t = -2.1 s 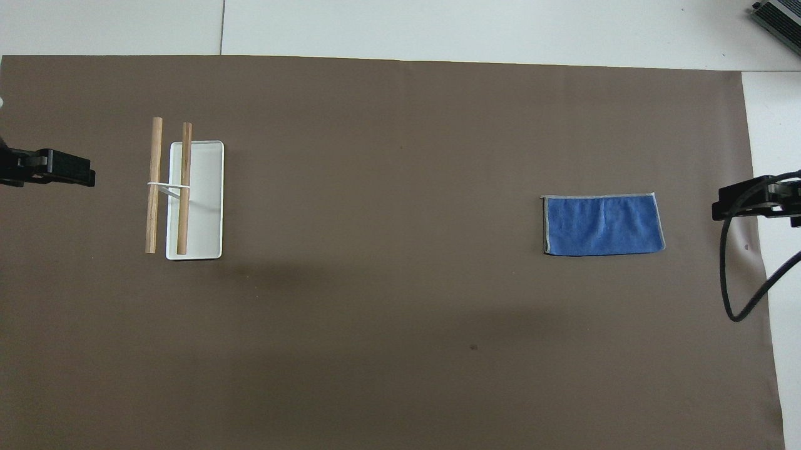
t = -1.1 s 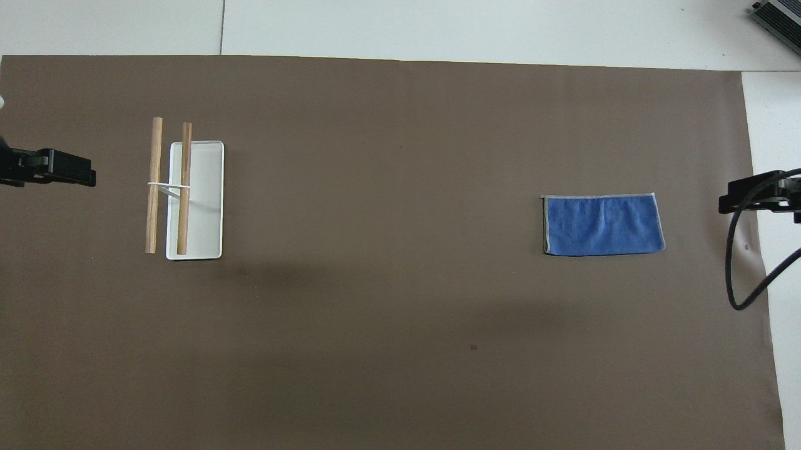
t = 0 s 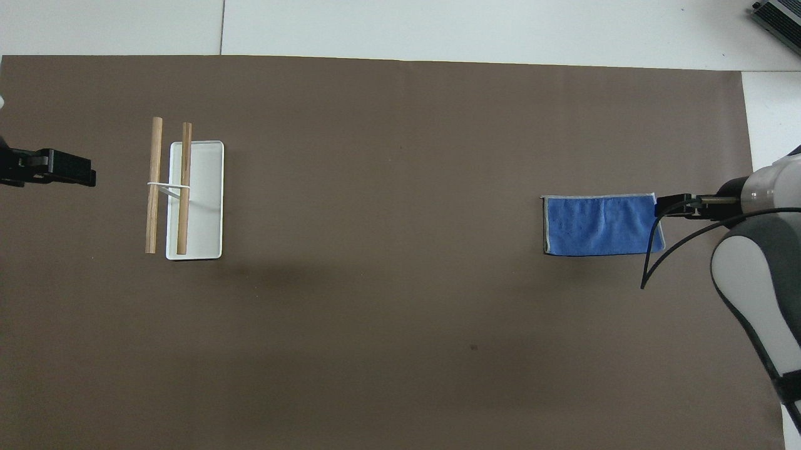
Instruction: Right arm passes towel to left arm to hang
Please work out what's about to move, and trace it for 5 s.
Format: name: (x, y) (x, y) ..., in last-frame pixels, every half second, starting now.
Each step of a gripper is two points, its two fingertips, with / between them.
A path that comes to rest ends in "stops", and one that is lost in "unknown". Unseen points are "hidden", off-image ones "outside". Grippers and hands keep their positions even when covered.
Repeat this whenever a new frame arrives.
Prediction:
blue towel: (603, 225) (603, 225) (603, 225) (603, 224) (604, 221) (606, 210) (601, 188) (559, 184) (493, 187) (437, 176) (382, 167)
robot's left gripper: (89, 178)/(22, 179) (89, 178)/(22, 179) (89, 178)/(22, 179) (89, 178)/(22, 179) (89, 178)/(22, 179) (92, 178)/(25, 179) (120, 179)/(56, 178) (132, 189)/(70, 189) (166, 181)/(120, 212) (208, 154)/(192, 209) (282, 136)/(287, 199)
robot's right gripper: (709, 213)/(656, 210) (678, 208)/(631, 206) (651, 215)/(607, 215) (628, 220)/(587, 221) (617, 218)/(593, 218) (611, 209)/(604, 209) (619, 180)/(612, 180) (578, 180)/(570, 180) (512, 187)/(507, 184) (460, 178)/(455, 173) (403, 167)/(400, 160)

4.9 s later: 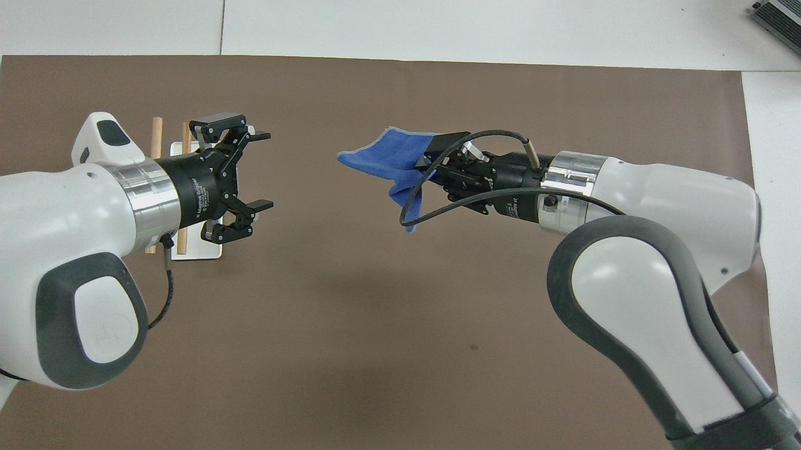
blue towel: (393, 164) (352, 174) (349, 181) (350, 184) (350, 198) (330, 209) (246, 200) (178, 187) (162, 178) (171, 184) (171, 190)
robot's left gripper: (263, 136)/(266, 199) (304, 137)/(308, 200) (327, 150)/(329, 197) (331, 175)/(331, 176) (329, 175)/(329, 177) (316, 183)/(316, 184) (215, 167)/(215, 168) (140, 156)/(139, 157) (109, 141)/(109, 143) (122, 168)/(122, 169) (125, 187)/(125, 188)
robot's right gripper: (418, 168)/(414, 161) (377, 176)/(373, 169) (368, 182)/(364, 175) (368, 182)/(363, 175) (372, 186)/(362, 171) (419, 194)/(390, 154) (510, 213)/(472, 185) (600, 240)/(549, 220) (646, 231)/(586, 217) (701, 213)/(634, 206) (734, 213)/(661, 206)

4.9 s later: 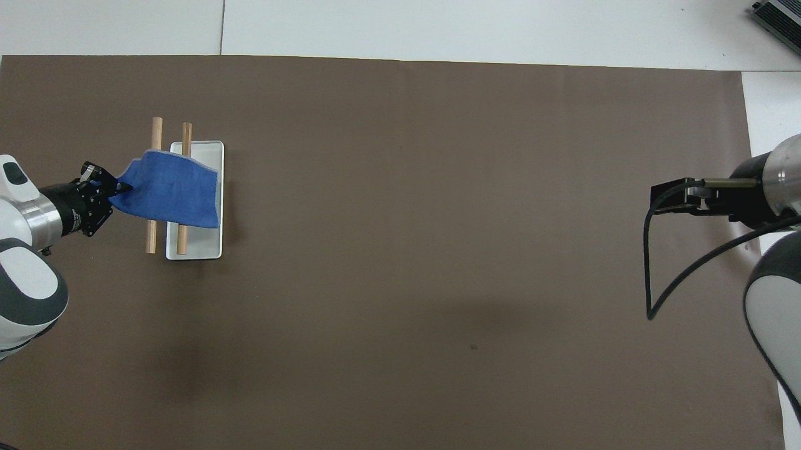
robot's left gripper: (125, 186)/(125, 187) (133, 179)/(129, 198) (140, 174)/(131, 203) (122, 167)/(104, 194) (95, 158)/(72, 185) (47, 144)/(19, 173) (19, 164)/outside (6, 185)/outside (50, 214)/(9, 222) (100, 218)/(59, 222) (106, 219)/(54, 220)
robot's right gripper: (730, 212)/(657, 205) (757, 221)/(681, 212) (749, 225)/(676, 219) (757, 225)/(685, 222) stops

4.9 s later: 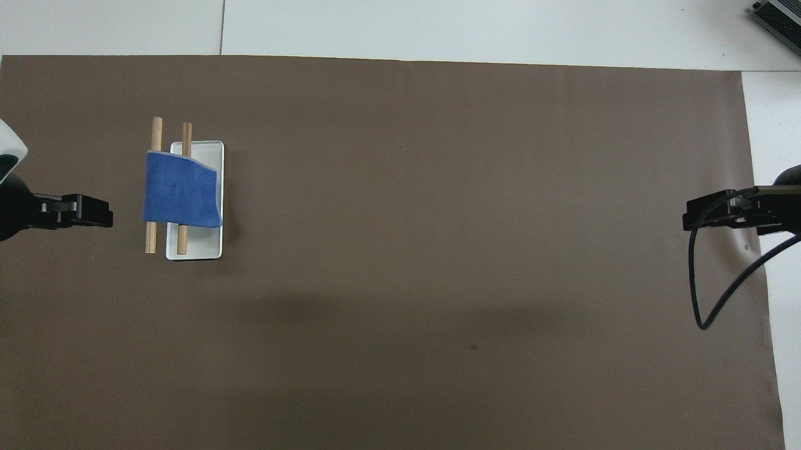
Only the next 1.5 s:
robot's left gripper: (106, 218)/(54, 221) (109, 221)/(42, 217) (106, 219)/(38, 218) (102, 227)/(34, 229)

